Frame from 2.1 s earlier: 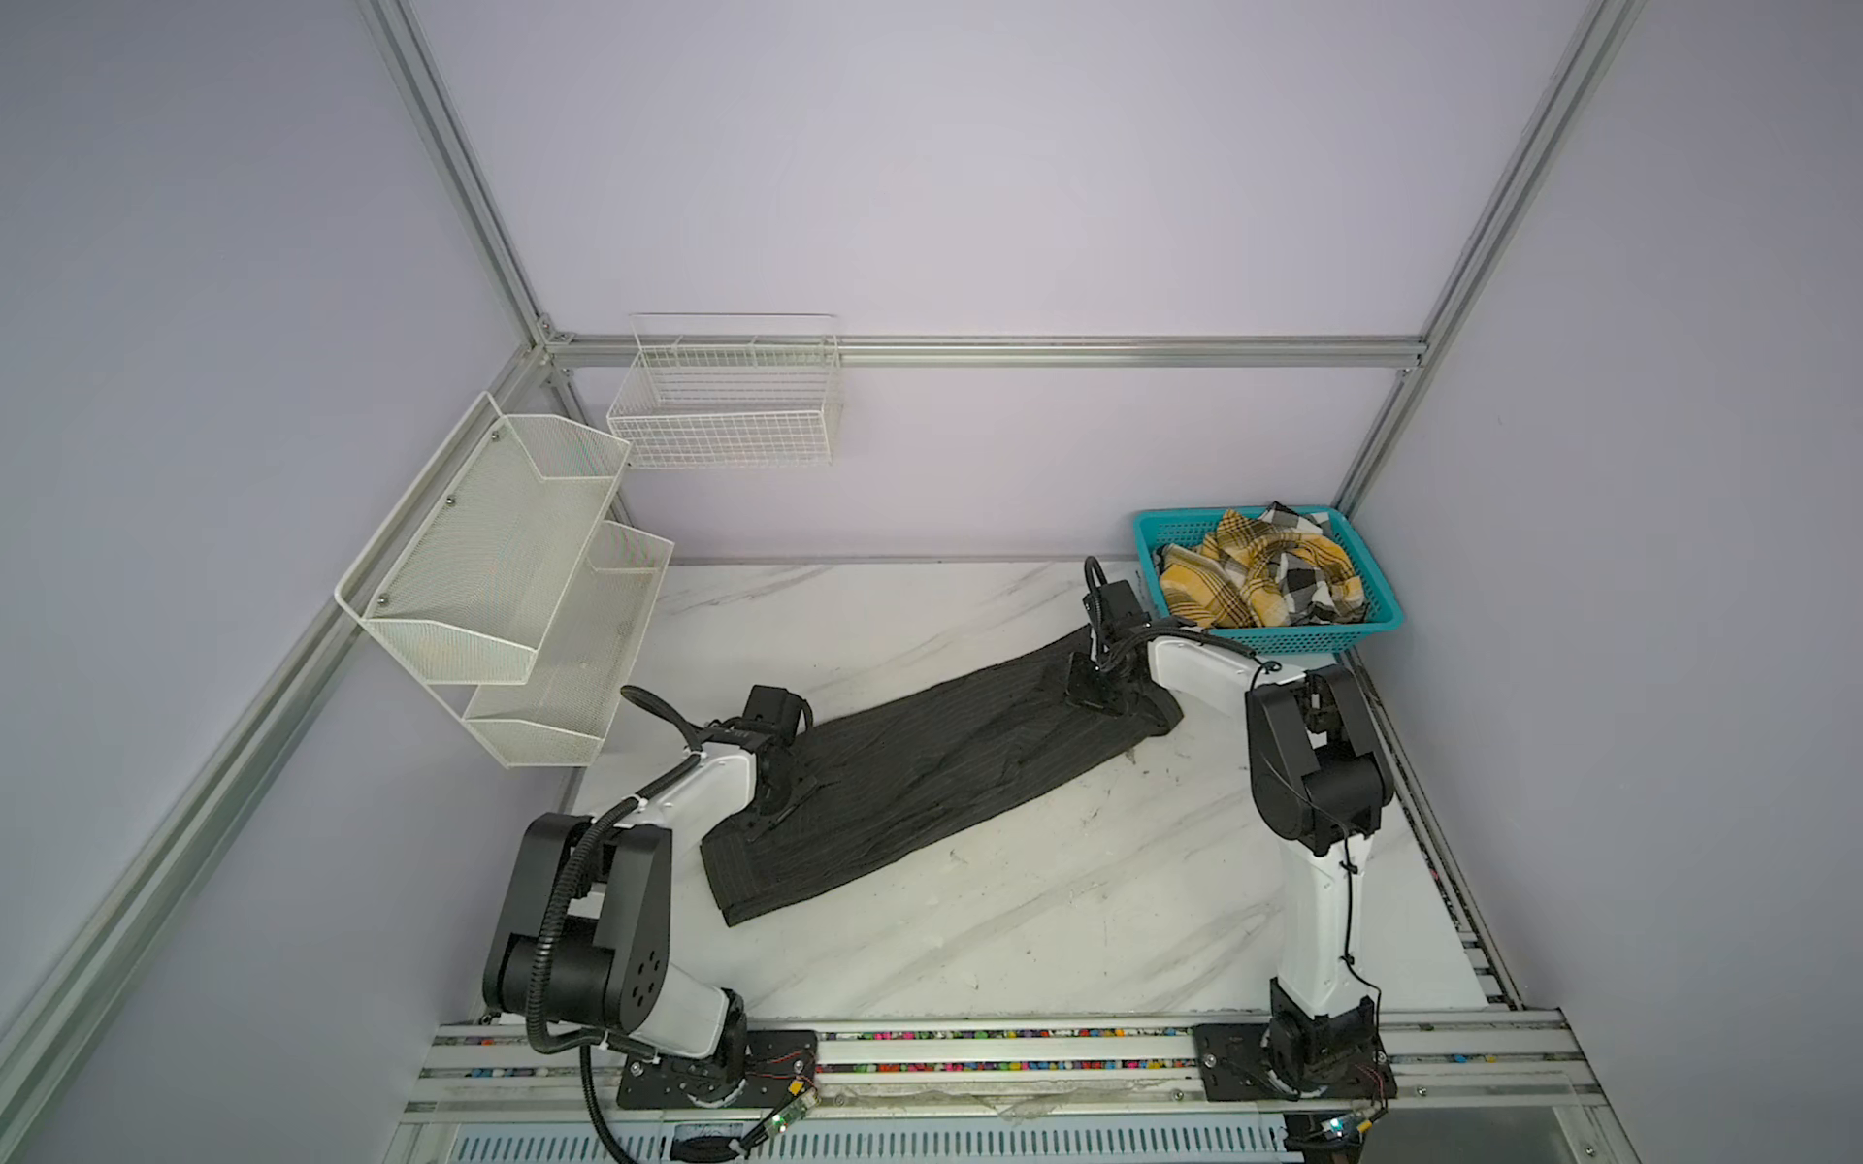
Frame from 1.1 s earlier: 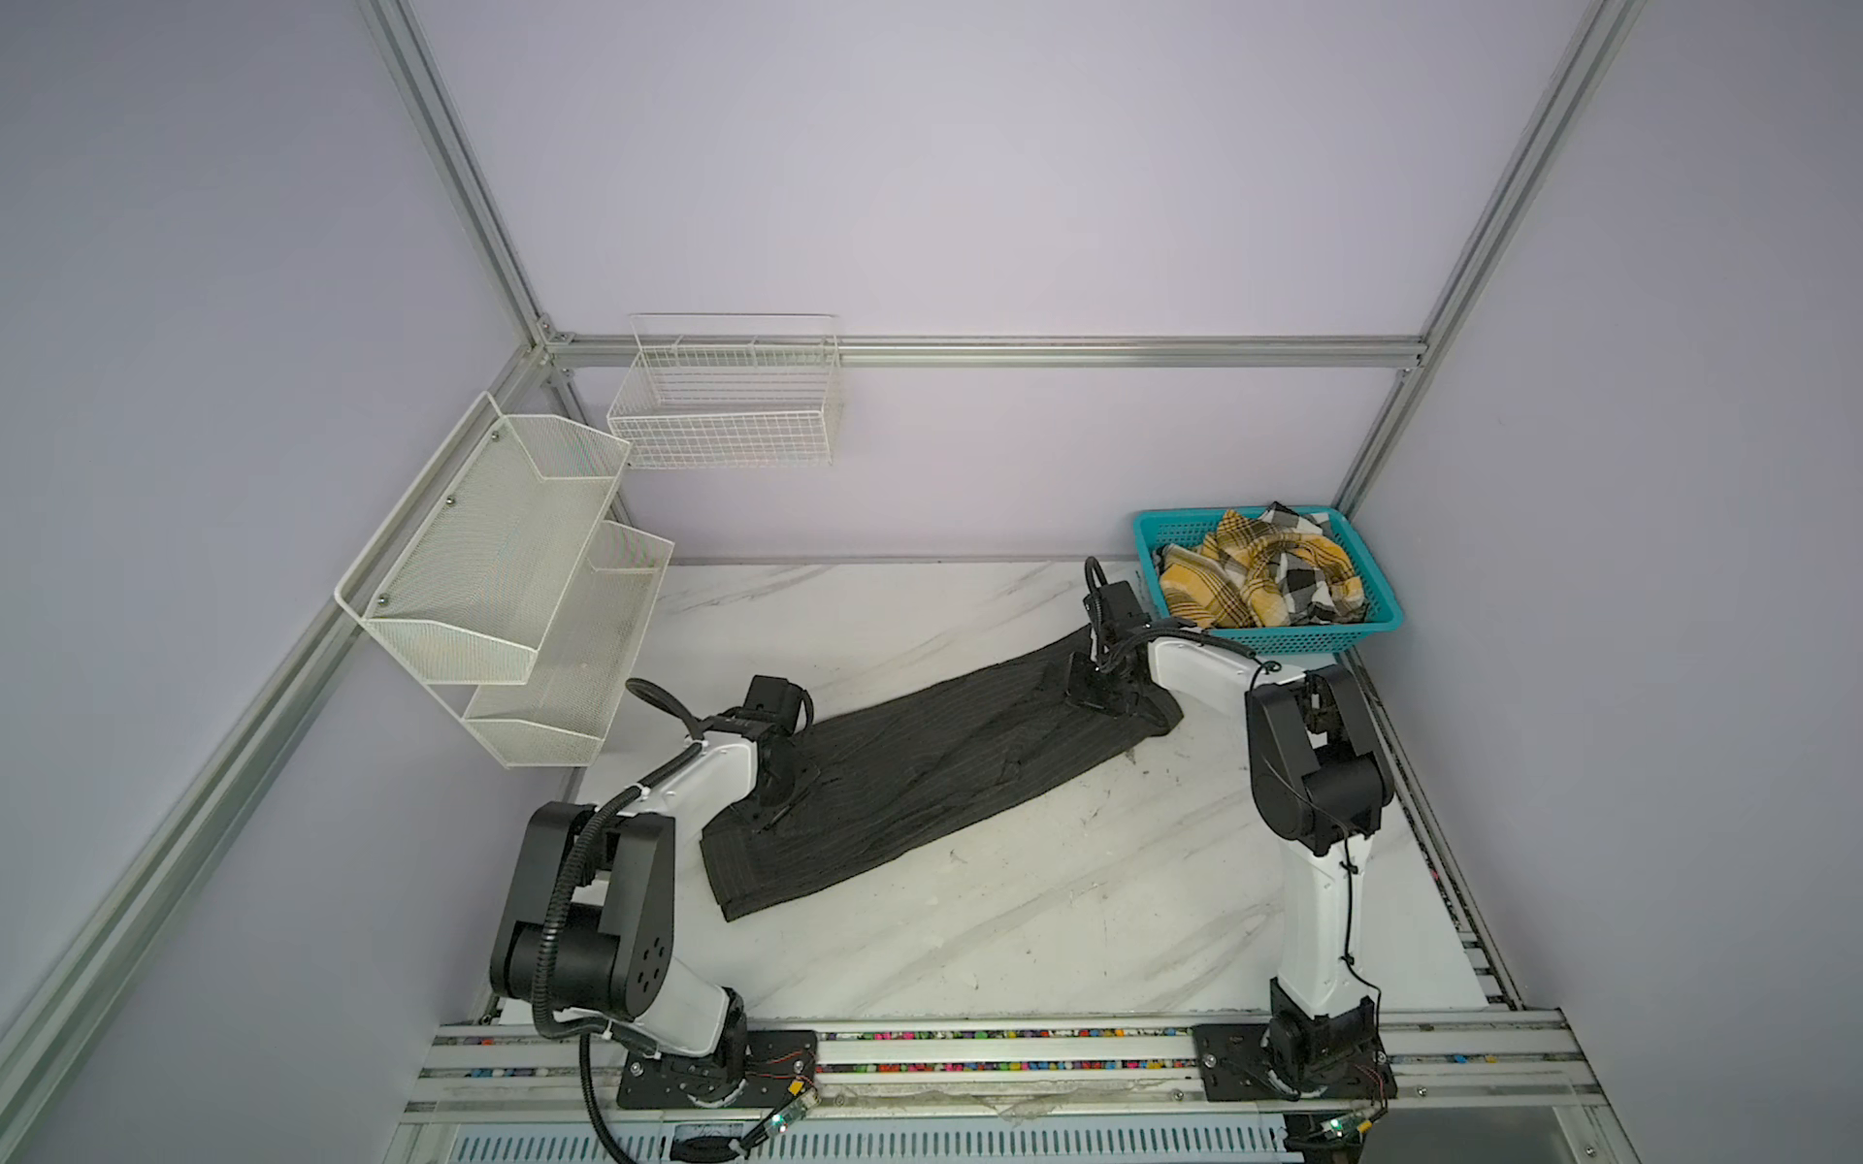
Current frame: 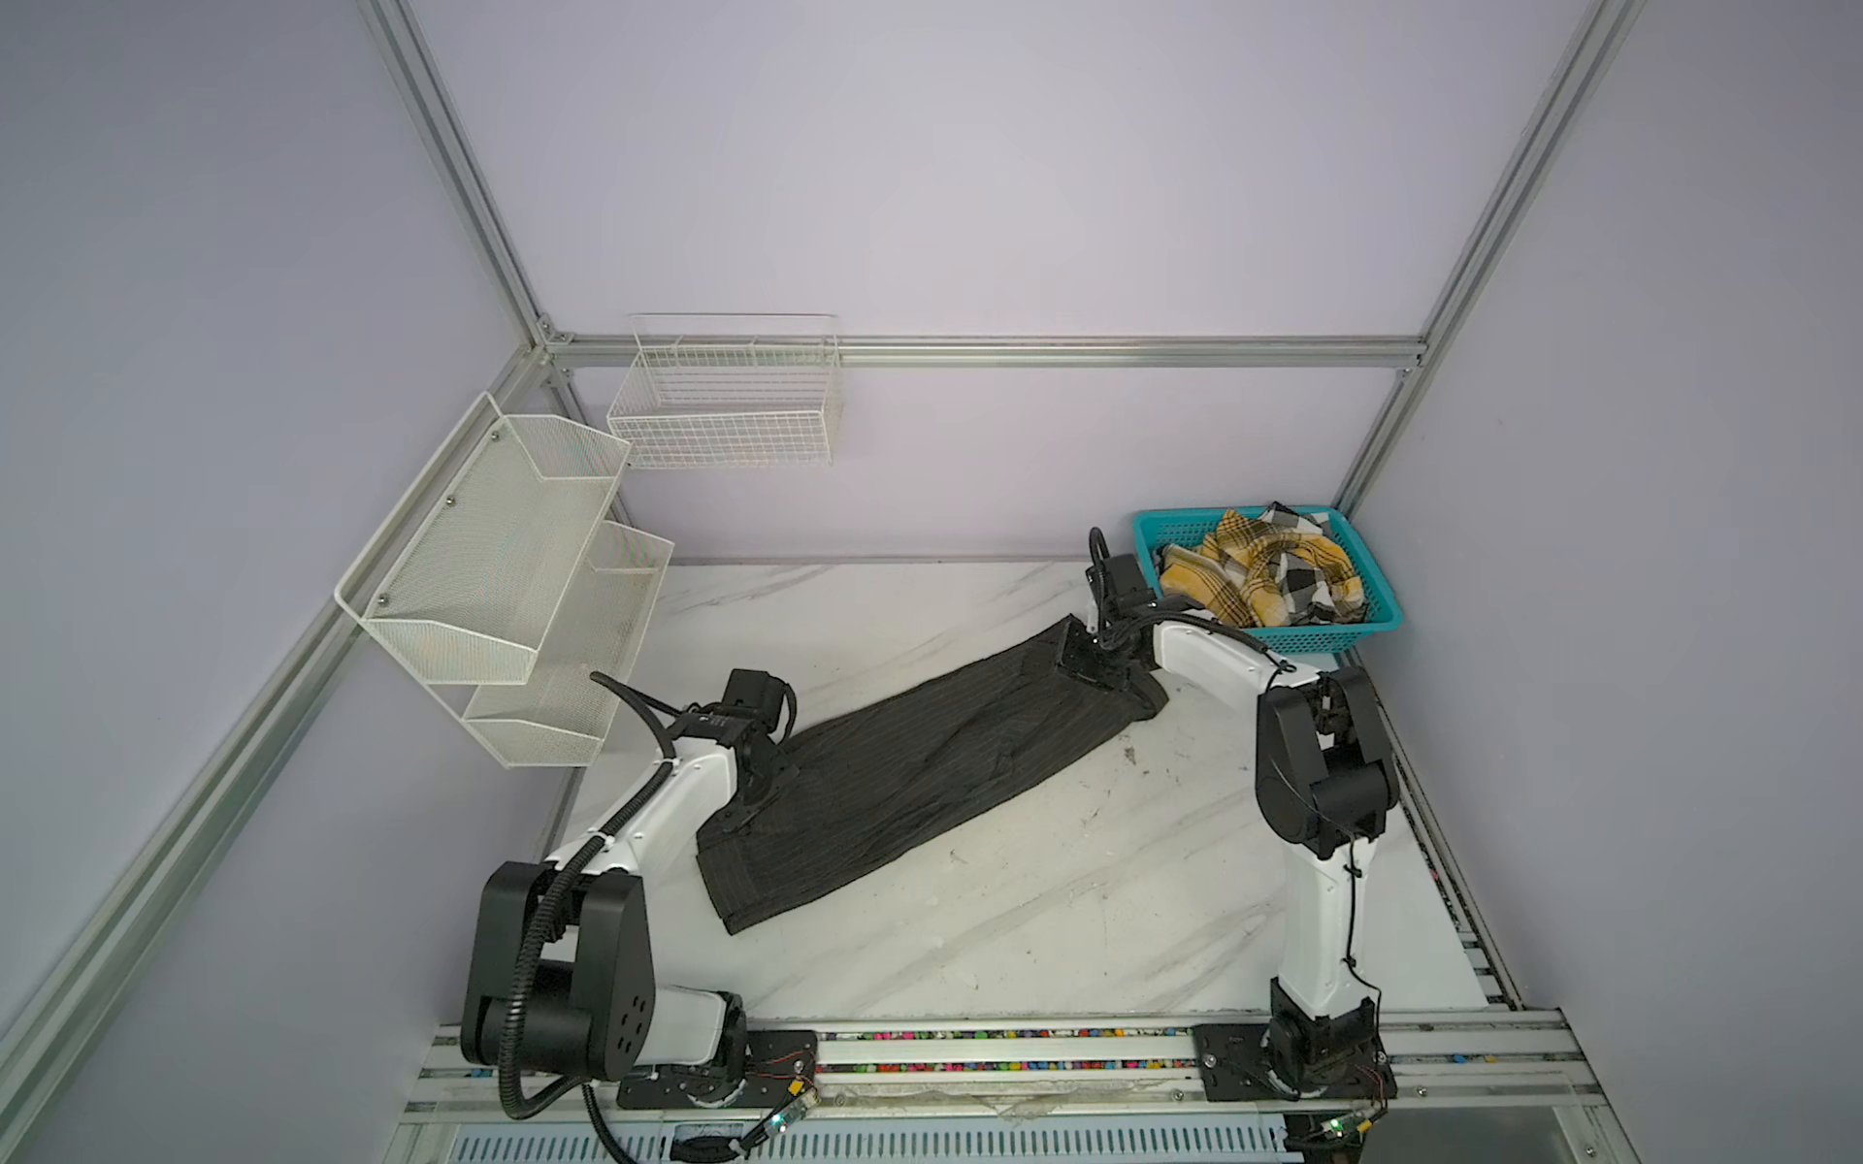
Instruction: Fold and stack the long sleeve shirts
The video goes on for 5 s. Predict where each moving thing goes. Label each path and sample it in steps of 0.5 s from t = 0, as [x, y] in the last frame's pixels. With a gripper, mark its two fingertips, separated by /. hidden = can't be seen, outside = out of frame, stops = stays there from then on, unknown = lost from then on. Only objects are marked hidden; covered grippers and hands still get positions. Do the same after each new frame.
dark pinstriped shirt: [920, 768] [920, 768] [920, 768] [919, 768] [917, 768] [917, 768] [922, 753] [976, 760] [981, 760] stops
robot's left gripper: [755, 797]/[755, 797] [753, 804]/[754, 804] [736, 804]/[736, 803] [733, 817]/[733, 816] [706, 829]/[739, 804] [768, 799]/[773, 795] [846, 819]/[851, 817] [875, 784]/[882, 781] [896, 814]/[897, 813] [907, 771]/[937, 763] [938, 689]/[960, 678]
robot's right gripper: [1050, 668]/[1070, 676] [1047, 661]/[1054, 664] [1046, 659]/[1059, 664] [1041, 650]/[1060, 657] [1032, 671]/[1056, 678] [1050, 743]/[1068, 749] [1045, 646]/[1061, 653] [1001, 710]/[1022, 713] [1016, 742]/[1035, 746] [1029, 698]/[1048, 702] [1023, 732]/[1041, 736]

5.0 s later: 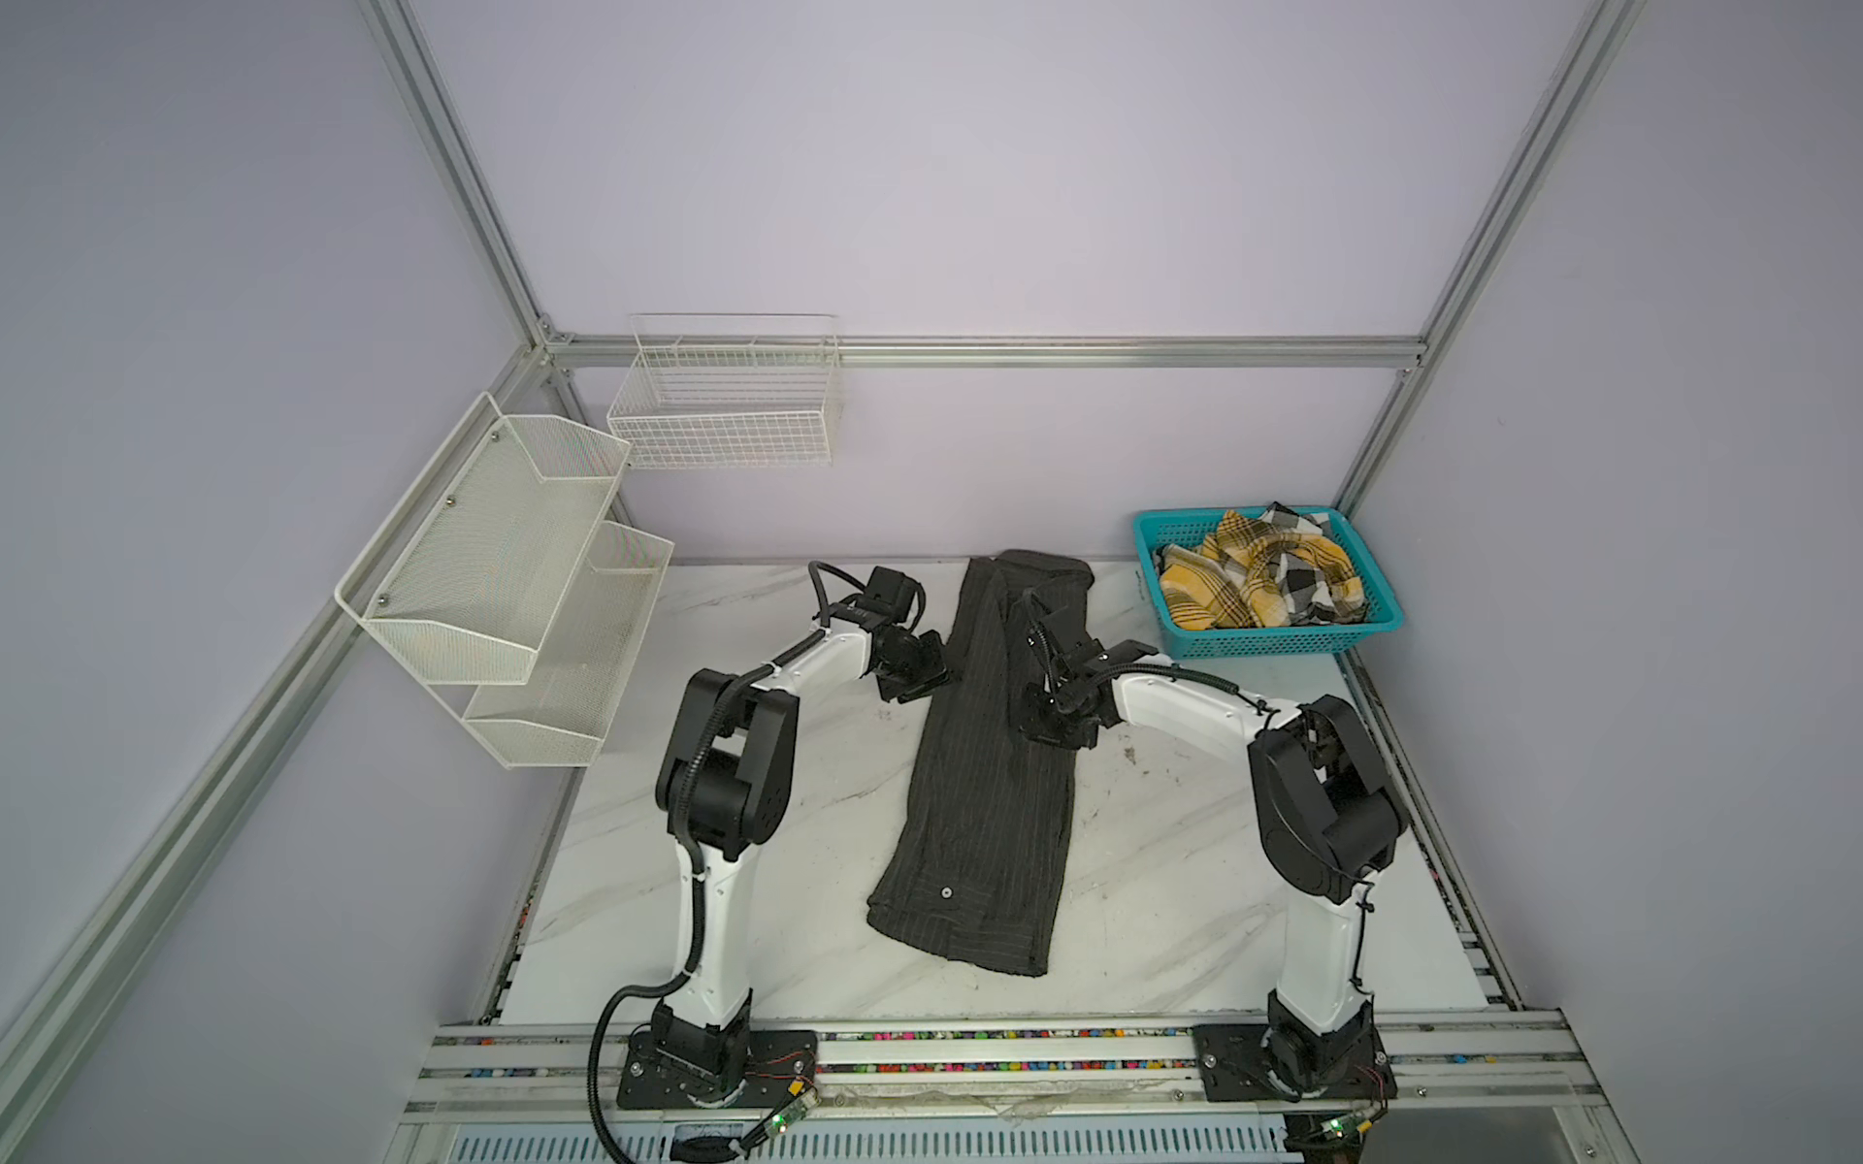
robot's left gripper: [938, 689]/[960, 678] [963, 690]/[974, 684] [957, 688]/[958, 688] [943, 707]/[961, 696] [908, 706]/[934, 693] [893, 860]/[921, 849] [935, 904]/[950, 899] [907, 901]/[941, 886] [903, 926]/[935, 914] [917, 910]/[933, 903] [927, 913]/[929, 912]
robot's right gripper: [1023, 732]/[1041, 736] [1025, 742]/[1042, 747] [1025, 739]/[1041, 744] [1023, 731]/[1039, 736] [1017, 703]/[1038, 708] [1051, 855]/[1091, 857] [1069, 901]/[1099, 904] [1088, 892]/[1128, 901] [1088, 936]/[1122, 949] [1072, 945]/[1097, 955] [1077, 948]/[1080, 949]

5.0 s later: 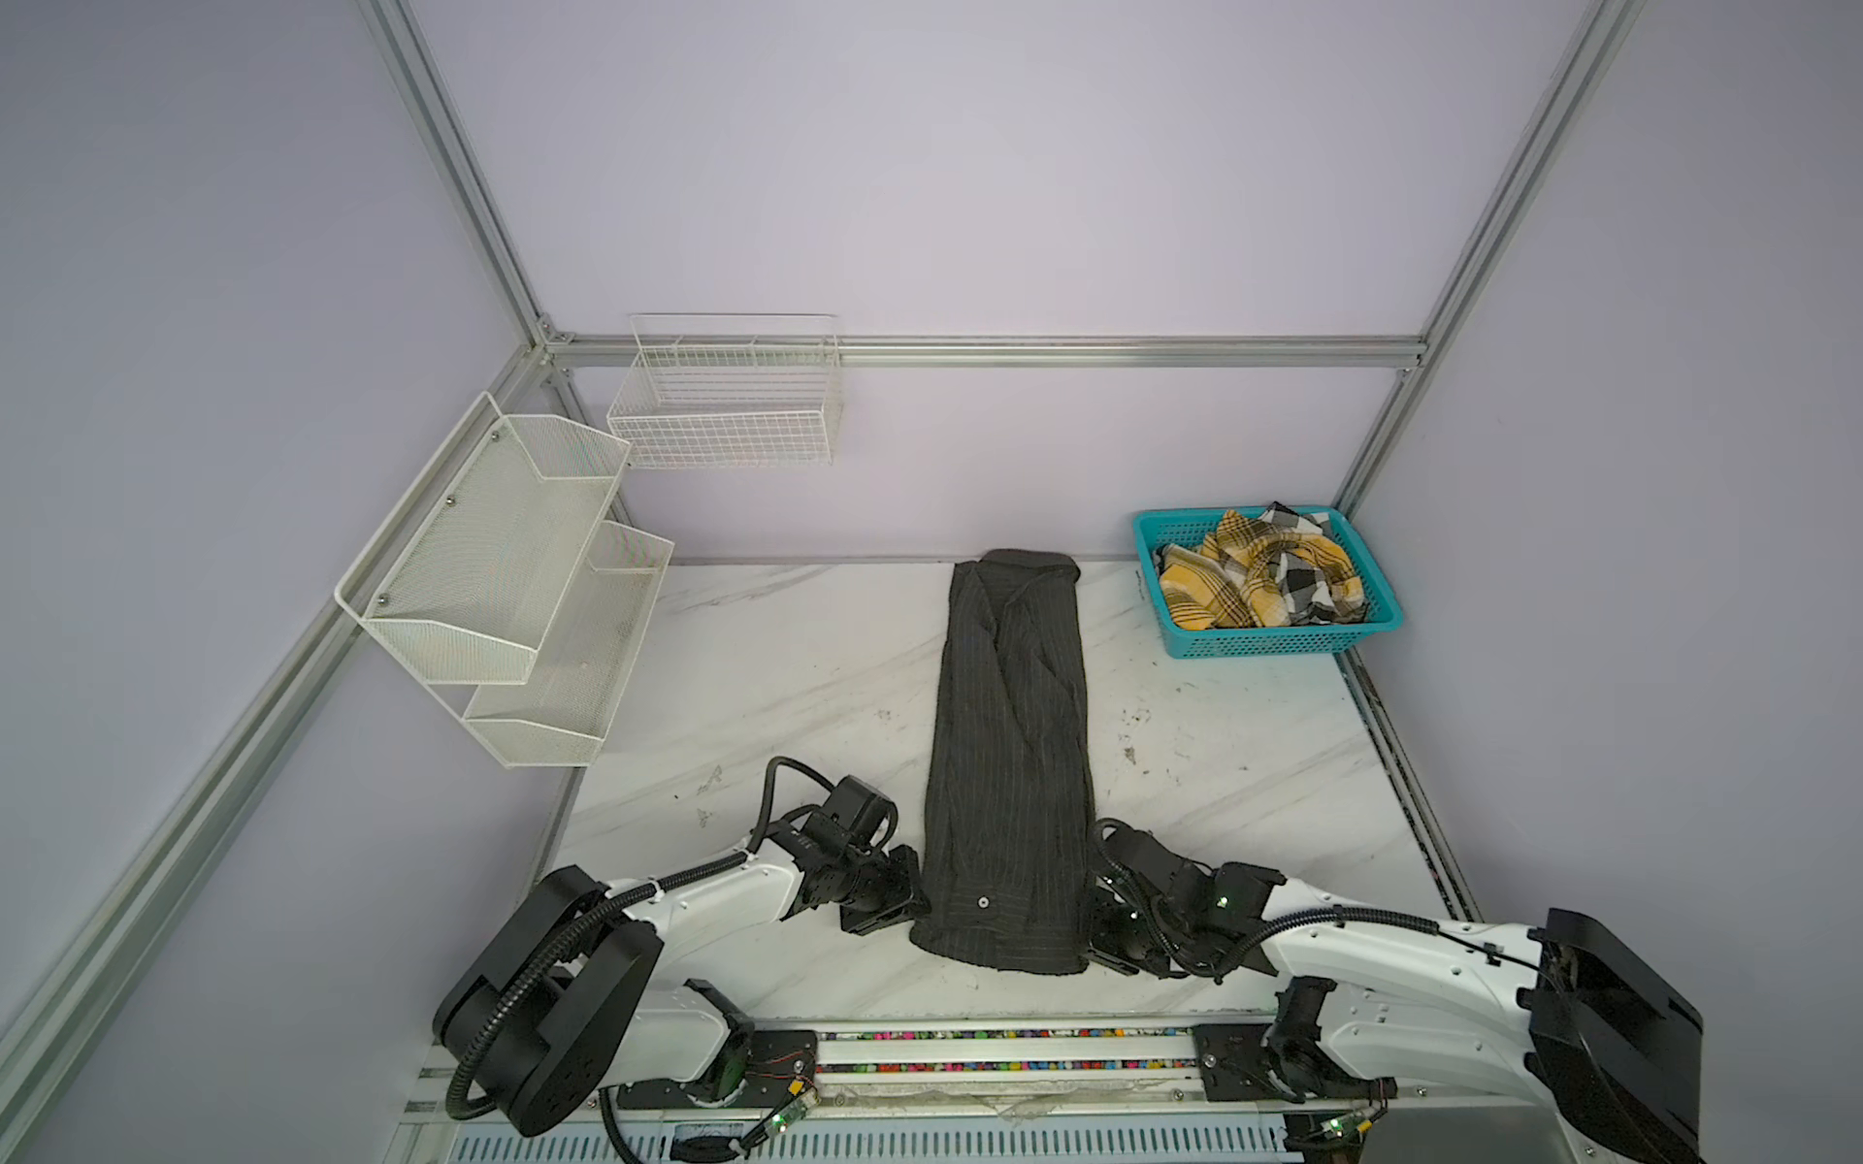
dark pinstriped shirt: [1007, 768] [1001, 787] [1001, 742] [1006, 685] [1003, 661] [1000, 659] [999, 660] [998, 665] [995, 689] [992, 712] [990, 730]
robot's left gripper: [927, 913]/[929, 912] [923, 947]/[924, 947] [933, 873]/[933, 872] [956, 695]/[956, 695] [953, 688]/[953, 688] [920, 660]/[945, 630] [988, 644]/[994, 640] [966, 752]/[967, 751] [948, 842]/[955, 838] [936, 723]/[942, 719] [923, 735]/[945, 721]
robot's right gripper: [1077, 948]/[1080, 949] [1082, 962]/[1083, 962] [1069, 851]/[1070, 852] [1071, 694]/[1072, 694] [1051, 668]/[1052, 668] [1024, 623]/[1051, 638] [1042, 664]/[1057, 670] [1039, 739]/[1046, 742] [1055, 796]/[1066, 800] [1023, 721]/[1031, 724] [1035, 720]/[1043, 723]

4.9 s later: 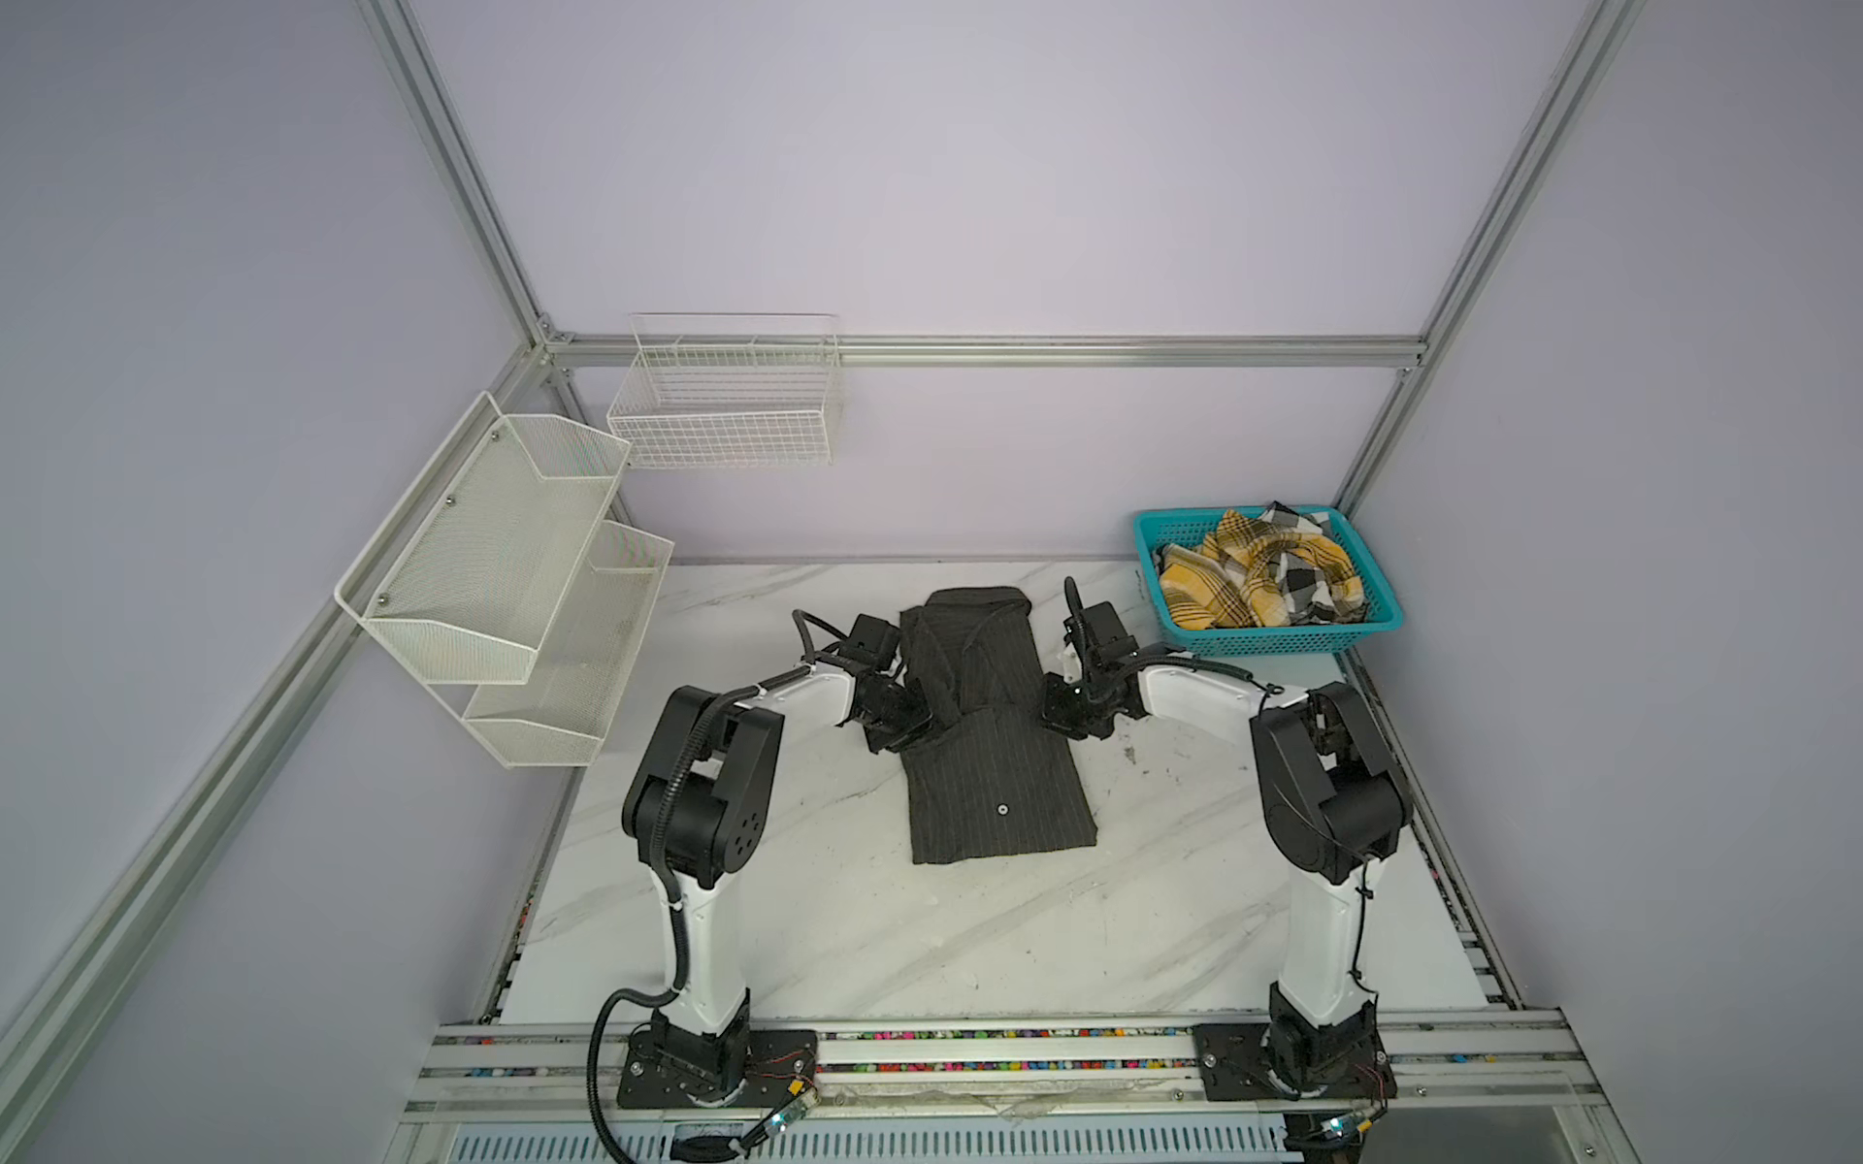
robot's left gripper: [929, 738]/[944, 729] [980, 768]/[989, 765] [948, 848]/[949, 848] [933, 887]/[935, 886] [841, 872]/[875, 842] [870, 907]/[909, 869] [904, 897]/[926, 872] [908, 880]/[927, 858] [920, 874]/[933, 858] [915, 884]/[929, 867] [941, 886]/[945, 881]
robot's right gripper: [1031, 723]/[1039, 726] [1059, 767]/[1069, 769] [1070, 804]/[1078, 806] [1080, 841]/[1097, 846] [1083, 812]/[1120, 820] [1084, 837]/[1124, 845] [1085, 847]/[1113, 860] [1082, 861]/[1104, 872] stops

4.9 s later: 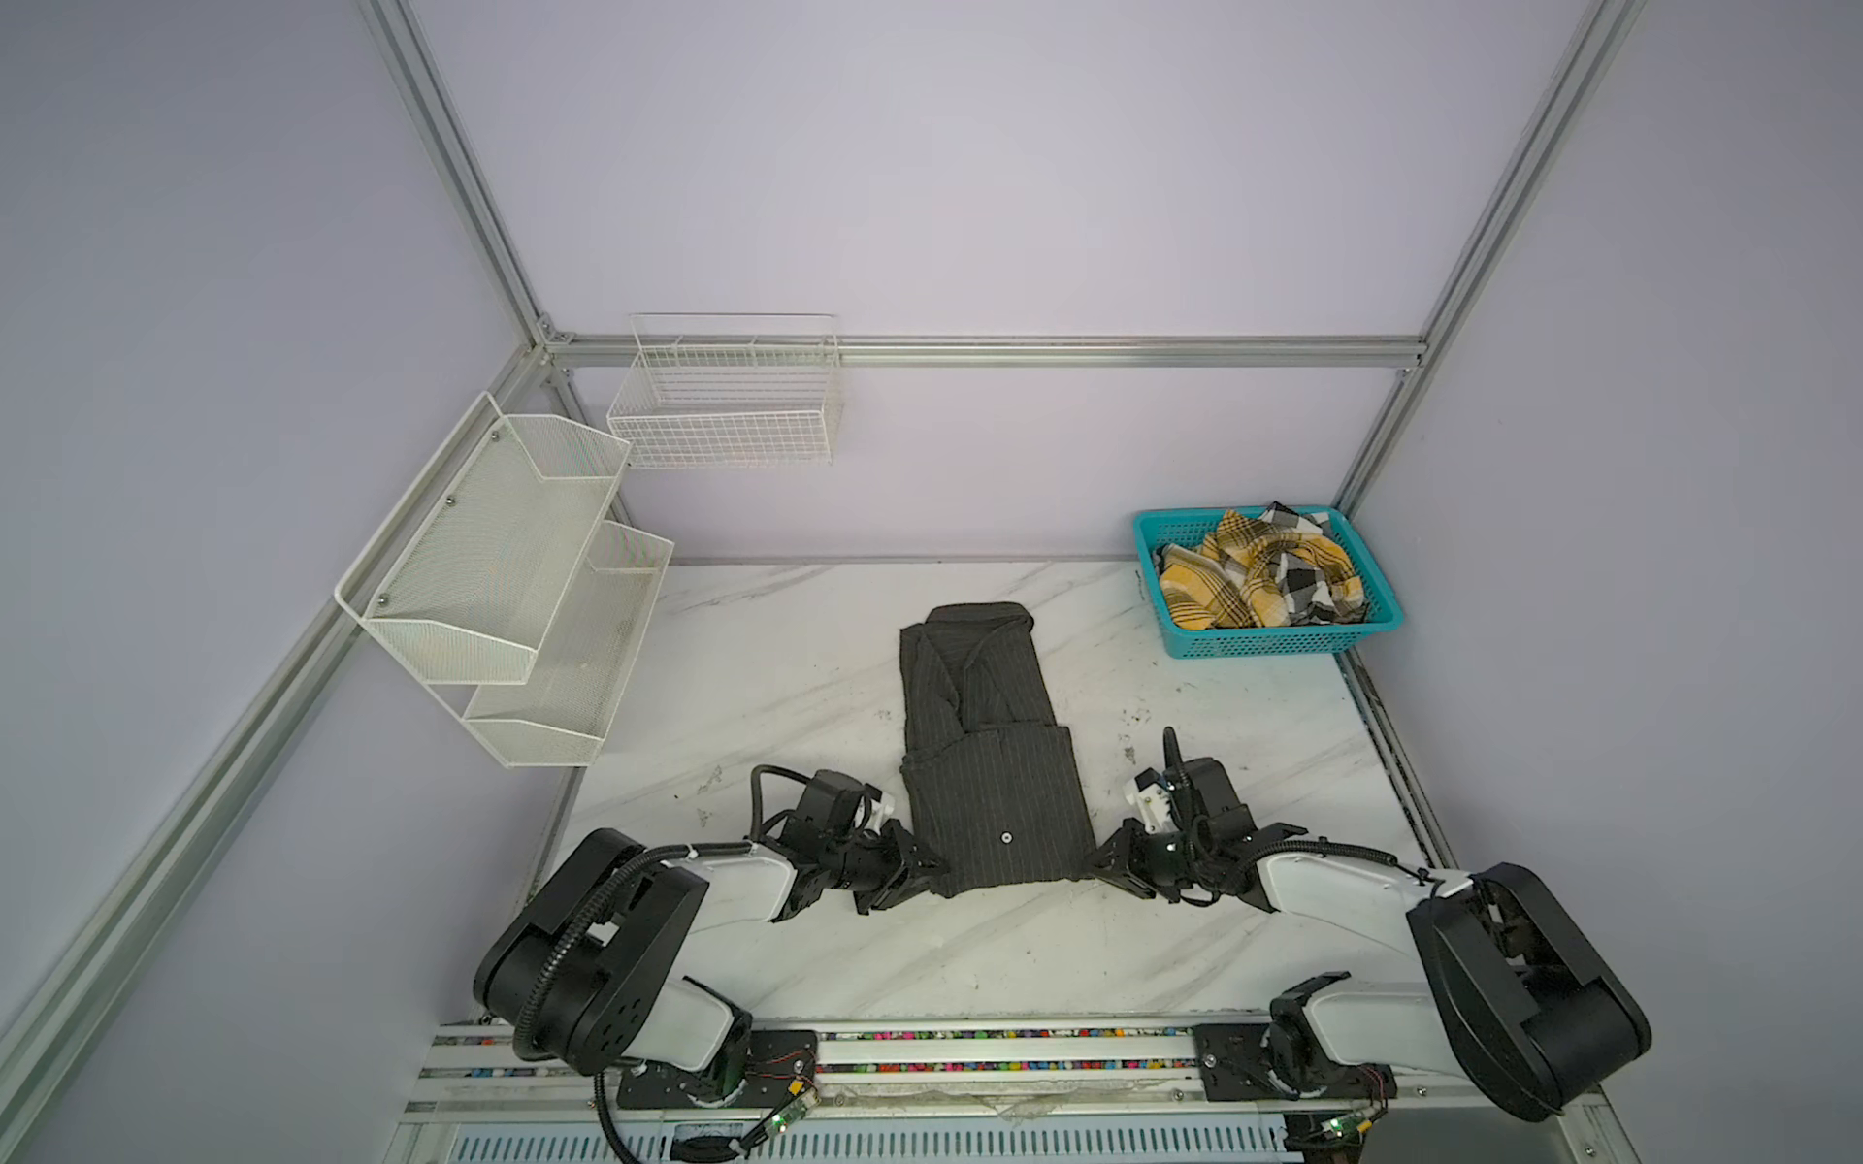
dark pinstriped shirt: [990, 757] [993, 760] [993, 760] [993, 760] [990, 765] [1001, 793] [1009, 792] [1013, 788] [1013, 802] [1013, 817] [1014, 770]
robot's left gripper: [936, 886]/[945, 876] [928, 892]/[938, 881] [942, 897]/[951, 888] [935, 903]/[947, 892] [936, 905]/[937, 904] [931, 924]/[931, 924] [935, 933]/[935, 933] [936, 899]/[937, 899] [945, 896]/[946, 895] [950, 934]/[951, 934] [935, 817]/[935, 817]
robot's right gripper: [1085, 869]/[1091, 873] [1093, 872]/[1096, 874] [1094, 872]/[1096, 874] [1095, 872]/[1097, 874] [1100, 863]/[1100, 863] [1106, 885]/[1106, 885] [1126, 887]/[1126, 887] [1123, 856]/[1123, 856] [1130, 859]/[1130, 859] [1146, 886]/[1146, 886] [1106, 798]/[1106, 798]

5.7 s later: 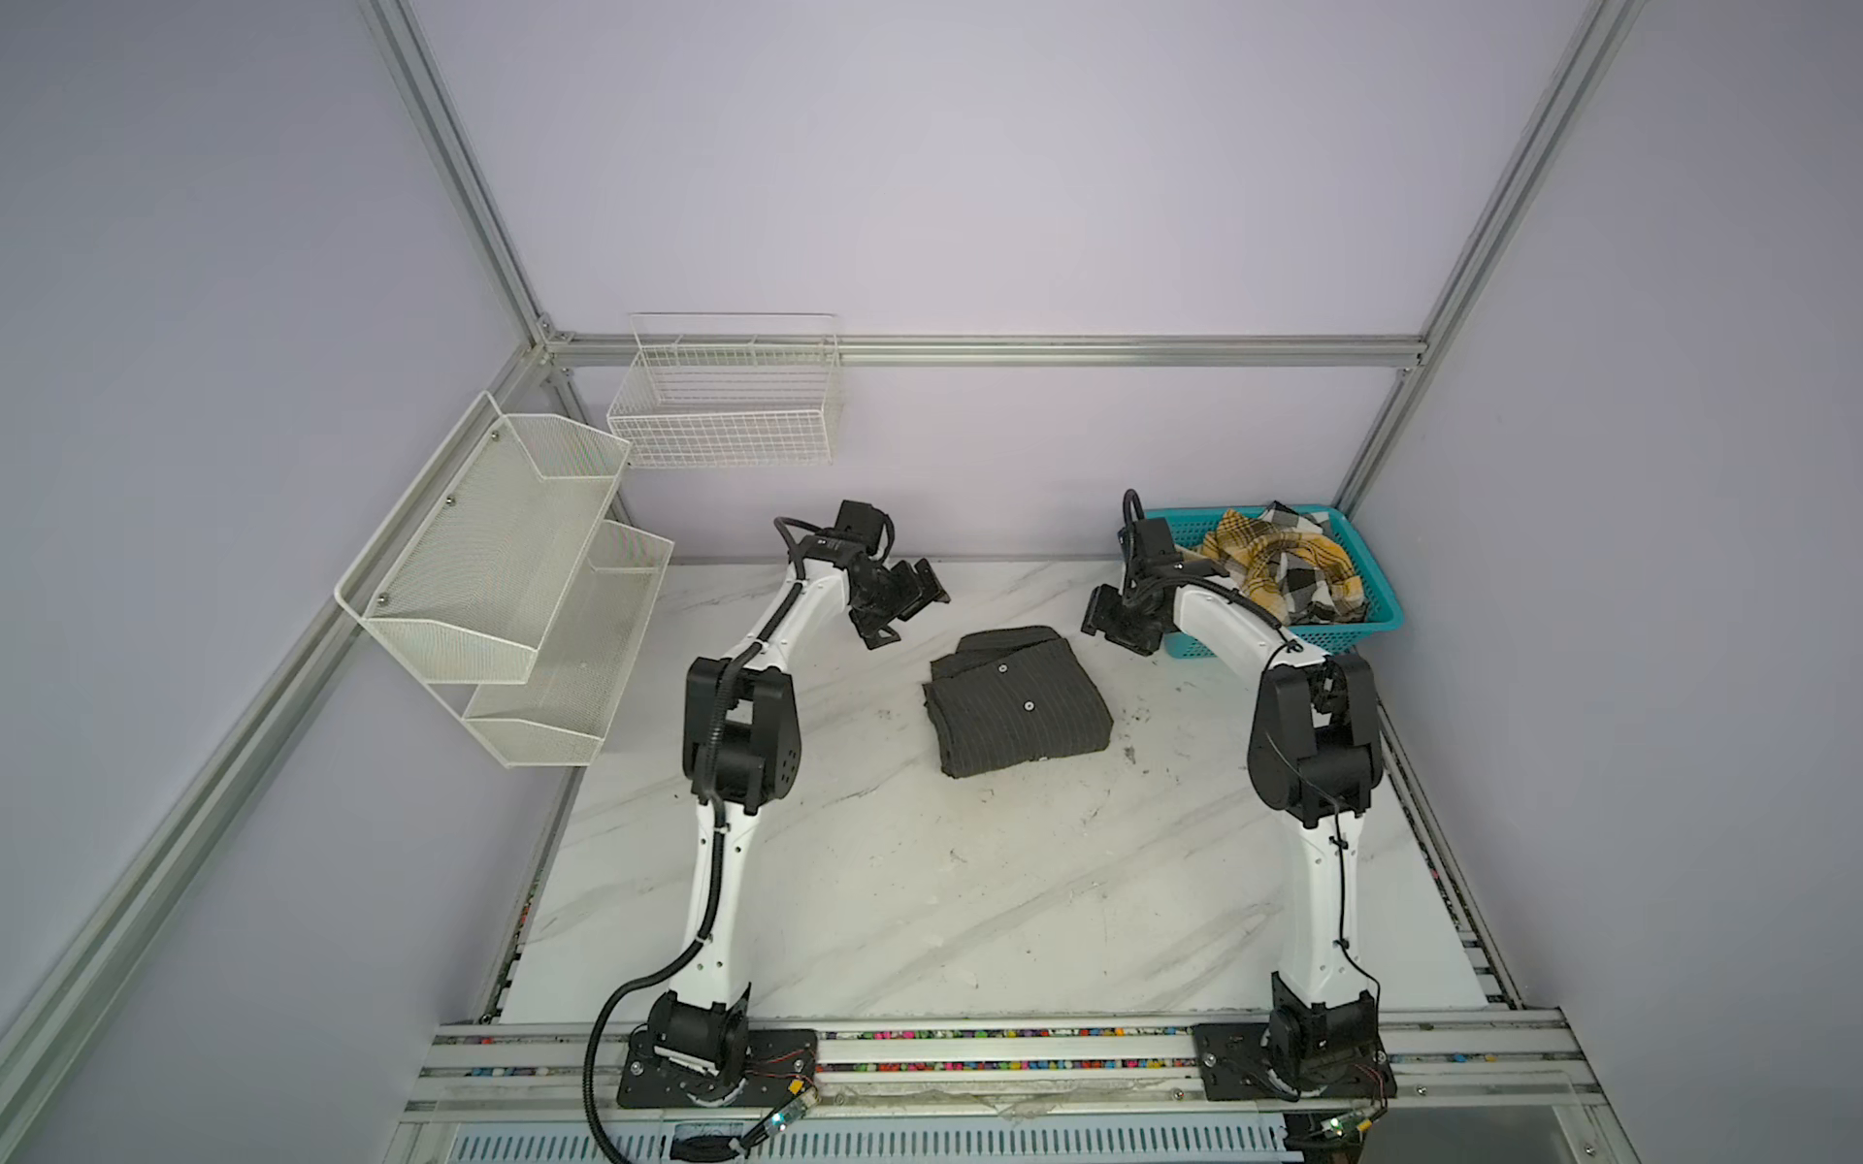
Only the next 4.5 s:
robot's left gripper: [908, 633]/[953, 598] [912, 709]/[942, 679] [931, 717]/[950, 698] [946, 712]/[952, 707] [944, 696]/[957, 686] [943, 708]/[950, 703] [957, 677]/[957, 676] [963, 665]/[963, 664] [957, 690]/[957, 690] [956, 694]/[957, 694]
robot's right gripper: [1081, 626]/[1113, 639] [1065, 640]/[1097, 650] [1060, 655]/[1084, 663] [1070, 667]/[1070, 667] [1052, 629]/[1078, 639] [1053, 660]/[1057, 661] [1066, 618]/[1066, 618] [1060, 640]/[1060, 640] [1062, 664]/[1090, 675] [1058, 656]/[1083, 664]

